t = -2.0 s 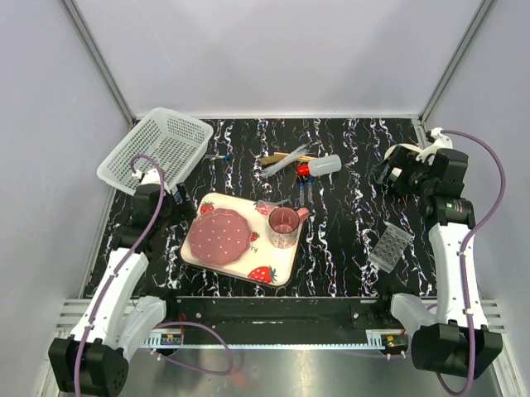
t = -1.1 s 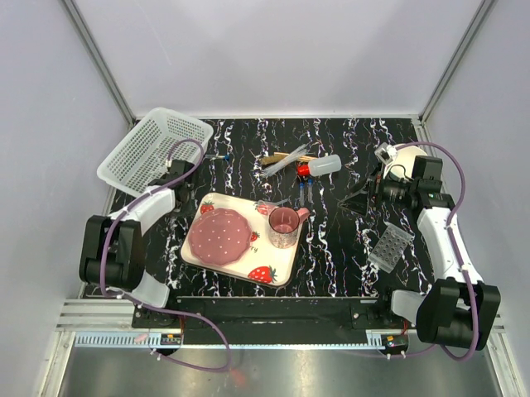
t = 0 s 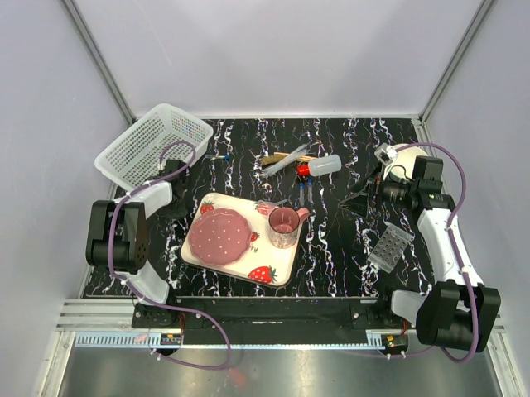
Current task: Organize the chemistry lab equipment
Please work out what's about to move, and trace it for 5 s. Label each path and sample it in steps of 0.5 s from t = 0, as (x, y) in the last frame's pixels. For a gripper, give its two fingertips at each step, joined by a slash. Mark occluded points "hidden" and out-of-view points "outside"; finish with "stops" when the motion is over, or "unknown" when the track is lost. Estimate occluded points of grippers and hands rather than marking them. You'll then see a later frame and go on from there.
blue-capped test tube: hidden hidden hidden (210, 190) (274, 201) (297, 205) (301, 206) (324, 207) (365, 209) (398, 212) (406, 218)
robot's left gripper: (168, 219)/(176, 218) (175, 219)/(177, 218) (179, 209)/(181, 209) (211, 192)/(213, 192) (275, 206)/(276, 207) (299, 209)/(301, 210) (302, 210)/(304, 211) (271, 200)/(290, 214) (199, 206)/(227, 215) (193, 211)/(222, 220) (190, 211)/(219, 220)
robot's right gripper: (339, 203)/(349, 189) (339, 204)/(349, 189) (339, 205)/(348, 189) (334, 209)/(340, 191) (306, 203)/(309, 190) (298, 201)/(304, 196) (300, 199)/(301, 199) (331, 189)/(332, 189) (388, 195)/(390, 195) (401, 202)/(403, 202) (410, 207)/(412, 206)

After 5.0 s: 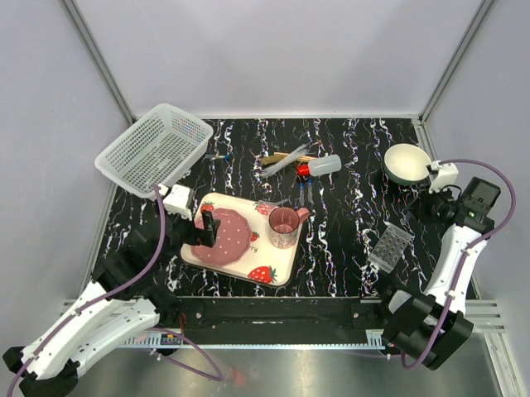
blue-capped test tube: (407, 218) (400, 218) (399, 221) (397, 223) (396, 225) (395, 227) stops
robot's left gripper: (190, 212)/(219, 220) (190, 212)/(219, 220) (189, 211)/(218, 220) (188, 212)/(218, 220) (188, 212)/(218, 220) (188, 212)/(218, 220) (188, 212)/(218, 220) (189, 214)/(219, 219) (176, 205)/(202, 206) (176, 203)/(187, 205) (171, 198)/(182, 200)
robot's right gripper: (410, 207)/(412, 207) (402, 210)/(403, 209) (396, 217)/(398, 216) (397, 214)/(399, 213) (395, 214)/(397, 213) (393, 219)/(395, 218) (386, 226)/(400, 219) (388, 204)/(406, 194) (378, 209)/(393, 200) (377, 211)/(392, 201) (375, 214)/(391, 203)

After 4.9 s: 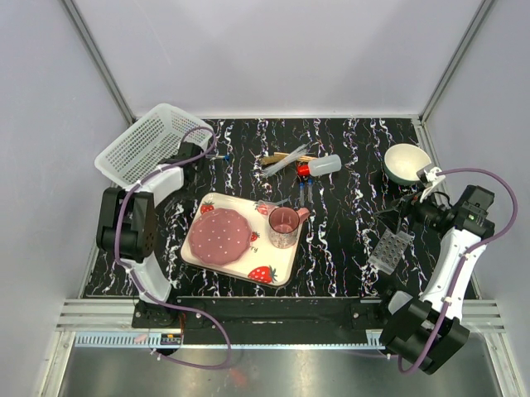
blue-capped test tube: hidden hidden hidden hidden (188, 189) (252, 199) (297, 217) (303, 218) stops
robot's left gripper: (172, 198)/(183, 200) (171, 197)/(182, 198) (177, 200)/(183, 200) (180, 204)/(182, 204) (189, 183)/(190, 183) (255, 194)/(256, 195) (300, 209)/(301, 210) stops
robot's right gripper: (376, 213)/(391, 203) (375, 215)/(390, 204) (374, 216)/(389, 204) (374, 216)/(389, 204) (363, 213)/(375, 196) (317, 203)/(321, 192) (309, 198)/(313, 193) (302, 204)/(305, 201) (301, 206)/(302, 204) stops

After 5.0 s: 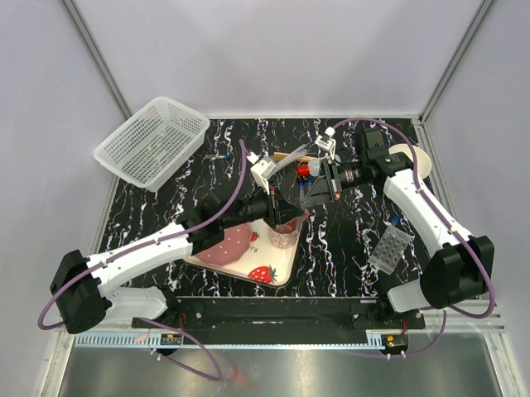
blue-capped test tube: (301, 218) (317, 217) (363, 225) (394, 229) stops
robot's left gripper: (304, 211)/(304, 212) (278, 203)/(293, 215) (194, 205)/(219, 215) (197, 212)/(225, 220) (198, 212)/(226, 220) (198, 212)/(226, 220) (198, 212)/(226, 221) (199, 213)/(227, 222) (209, 211)/(237, 219) (205, 181)/(232, 184) (214, 152)/(229, 158)
robot's right gripper: (300, 205)/(301, 205) (316, 202)/(317, 201) (361, 217)/(362, 215) (389, 225)/(390, 224) (388, 221)/(389, 220) (388, 221)/(390, 219) (387, 227)/(390, 225) (387, 225)/(393, 222) (379, 209)/(391, 201) (368, 203)/(378, 197) (367, 203)/(378, 195)

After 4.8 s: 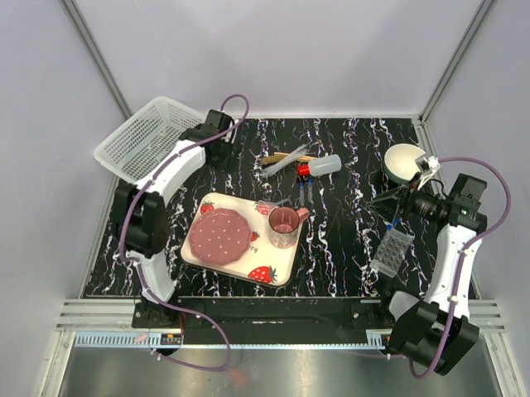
blue-capped test tube: hidden (217, 157) (217, 157) (217, 157) (217, 157) (217, 160) (217, 165) (215, 167) (228, 176) (255, 192) (281, 207)
robot's left gripper: (209, 166)/(231, 172) (219, 152)/(225, 156) (214, 148)/(221, 157) (216, 147)/(226, 160) (216, 151)/(228, 162) (218, 156)/(228, 163) (215, 162)/(225, 166) (212, 172)/(218, 174) (219, 178)/(219, 178) (228, 168)/(229, 168) (286, 216)/(286, 216)
robot's right gripper: (367, 203)/(377, 196) (367, 204)/(378, 195) (368, 203)/(378, 196) (370, 202)/(381, 196) (370, 203)/(380, 197) (370, 204)/(379, 198) (369, 204)/(379, 197) (369, 205)/(380, 197) (368, 206)/(379, 197) (370, 190)/(380, 174) (323, 217)/(326, 204)

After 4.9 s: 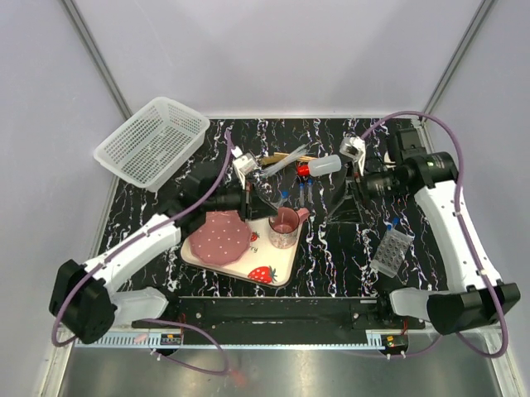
blue-capped test tube: (278, 205) (304, 221) (317, 226) (340, 215) (373, 211) (387, 216) (396, 223) (407, 229) (409, 232) stops
robot's left gripper: (277, 211)/(277, 211) (313, 225)/(313, 225) (320, 224)/(320, 224) (287, 198)/(294, 207) (266, 197)/(256, 194) (263, 217)/(251, 213) (249, 213)/(239, 220) (207, 183)/(225, 193) (196, 203)/(219, 209) stops
robot's right gripper: (326, 219)/(329, 204) (318, 214)/(321, 207) (319, 213)/(319, 213) (338, 205)/(339, 203) (375, 201)/(377, 200) (387, 215)/(389, 214) (389, 220)/(391, 219) (399, 220)/(401, 219) (403, 226)/(405, 225) stops

